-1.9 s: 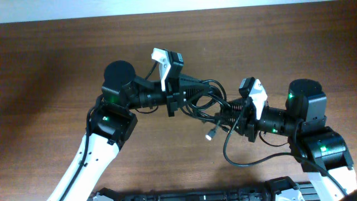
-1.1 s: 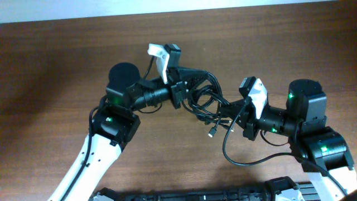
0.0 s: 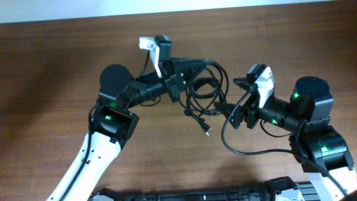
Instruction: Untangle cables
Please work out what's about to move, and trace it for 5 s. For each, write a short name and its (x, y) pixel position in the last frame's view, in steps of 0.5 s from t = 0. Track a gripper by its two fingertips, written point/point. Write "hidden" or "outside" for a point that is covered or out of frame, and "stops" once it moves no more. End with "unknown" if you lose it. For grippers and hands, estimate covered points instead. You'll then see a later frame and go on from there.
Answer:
black cable: (205, 92) (219, 95) (226, 97) (195, 113) (170, 119) (162, 114) (161, 118) stops
black cable: (205, 90) (216, 103) (219, 104) (202, 105) (179, 106) (158, 106) (156, 99) stops
black cable: (204, 98) (217, 107) (221, 105) (195, 111) (174, 117) (164, 121) (155, 128) stops
robot's left gripper: (204, 62)/(204, 62) (212, 102)/(212, 102) (209, 100)/(209, 100) (194, 95)/(194, 96) (192, 86)/(192, 86) (137, 69)/(160, 61) (131, 87)/(156, 77) (129, 117)/(155, 113) (126, 128)/(145, 130) (121, 122)/(121, 122) (132, 120)/(149, 110)
robot's right gripper: (215, 105)/(232, 83) (233, 77)/(262, 67) (252, 83)/(286, 82) (278, 75)/(315, 81) (252, 84)/(285, 82) (235, 100)/(263, 92) (232, 102)/(260, 94) (229, 102)/(255, 94) stops

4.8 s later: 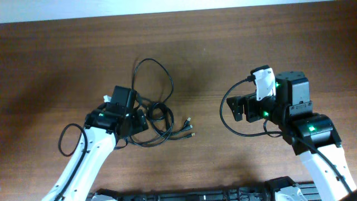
robot's left gripper: (116, 133)/(141, 124) (163, 118)/(170, 110) (174, 121)/(187, 104) (147, 129)/(153, 109) (154, 129)/(159, 112) (153, 129)/(159, 115) (140, 119)/(148, 117) (145, 117)/(149, 116) (148, 94)/(153, 100) (159, 107)/(160, 107) (155, 119)/(159, 114)

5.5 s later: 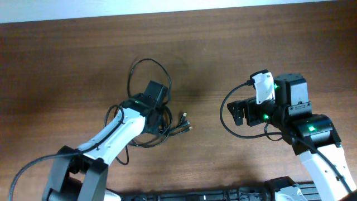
black cable: (159, 118) (158, 118) (163, 94) (180, 89) (192, 91) (193, 88) (193, 83) (200, 84) (213, 87) (215, 85) (209, 81)
black cable: (153, 98) (159, 102) (168, 93) (175, 107) (183, 110) (185, 109) (185, 109) (189, 110) (196, 115) (198, 115) (194, 109)
black cable: (153, 129) (152, 126) (178, 99) (191, 110) (200, 116) (200, 112) (198, 106) (203, 107) (205, 108) (200, 106) (194, 101)
robot's left gripper: (153, 128)/(156, 113) (155, 122)/(156, 116) (157, 92)/(157, 92) (174, 82)/(174, 82) (184, 78)/(185, 78) (195, 84)/(196, 84) (171, 76)/(171, 76) (189, 78)/(189, 78) (211, 90)/(211, 90) (220, 95)/(220, 95) (199, 86)/(199, 86)
robot's right gripper: (229, 106)/(255, 98) (229, 106)/(255, 98) (229, 107)/(255, 99) (208, 116)/(216, 90) (208, 107)/(213, 89) (211, 97)/(211, 97) (209, 102)/(218, 86) (212, 93)/(226, 79) (224, 81)/(242, 71) (240, 74)/(261, 74) (269, 82)/(296, 88)

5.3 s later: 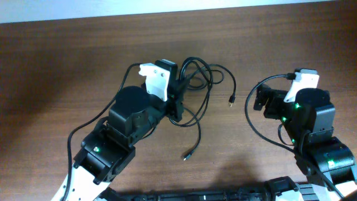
black cable: (205, 78) (215, 73) (212, 83) (224, 81) (236, 81) (240, 93) (244, 106) (245, 111) (245, 111) (255, 73) (262, 43)
black cable: (192, 106) (204, 103) (208, 117) (221, 116) (224, 117) (222, 120) (220, 124) (220, 126) (221, 126) (226, 114) (229, 102)
black cable: (191, 98) (209, 95) (216, 123) (221, 107) (220, 99) (220, 107) (220, 114) (220, 117) (220, 117) (223, 115) (224, 114)
robot's left gripper: (188, 79)/(188, 79) (207, 85)/(207, 85) (195, 79)/(195, 79) (165, 70)/(177, 76) (141, 66)/(175, 79) (144, 75)/(176, 90) (121, 76)/(155, 83) (122, 83)/(155, 91) stops
robot's right gripper: (258, 85)/(290, 88) (218, 102)/(237, 76) (227, 88)/(227, 88) (237, 73)/(238, 73) (252, 65)/(276, 55) (234, 92)/(257, 86) (218, 98)/(241, 91) (234, 103)/(259, 92) (243, 96)/(243, 96) (275, 27)/(275, 27) outside

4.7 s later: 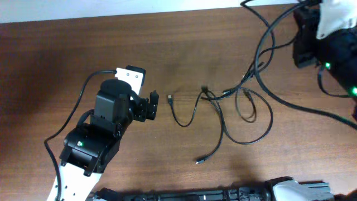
black cable: (262, 47) (262, 39) (257, 36) (254, 35) (273, 52) (304, 80) (336, 109) (349, 122) (349, 126) stops
black cable: (229, 106) (229, 100) (229, 98) (226, 100) (219, 100) (213, 100) (206, 100) (206, 100) (211, 100) (213, 106) (214, 111)
black cable: (224, 114) (224, 114) (224, 114) (224, 114) (222, 114) (219, 114) (216, 114) stops
robot's left gripper: (122, 85)/(155, 93) (131, 86)/(162, 96) (193, 92)/(204, 119) (219, 97)/(220, 102) (178, 93)/(178, 93) (176, 92)/(178, 93) (176, 91)/(178, 92) (177, 91)/(178, 91) (196, 89)/(196, 89) (195, 94)/(195, 94) (196, 96)/(196, 96)
robot's right gripper: (296, 12)/(296, 12) outside outside outside outside outside outside outside (319, 56)/(337, 63) (238, 45)/(250, 26) (215, 103)/(208, 63)

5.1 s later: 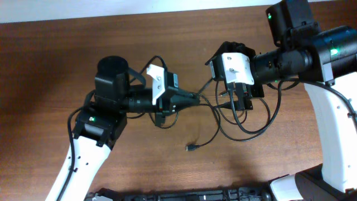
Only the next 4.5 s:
black cable: (215, 112) (245, 88) (275, 64) (310, 59) (330, 76) stops
robot's left gripper: (199, 101)/(199, 101) (203, 86)/(206, 118) (167, 76)/(190, 101) (145, 78)/(174, 95) stops
robot's right gripper: (214, 106)/(206, 66) (211, 83)/(211, 83) outside outside outside outside (348, 46)/outside (266, 54)/(285, 48) (220, 92)/(228, 78) (202, 110)/(208, 94)

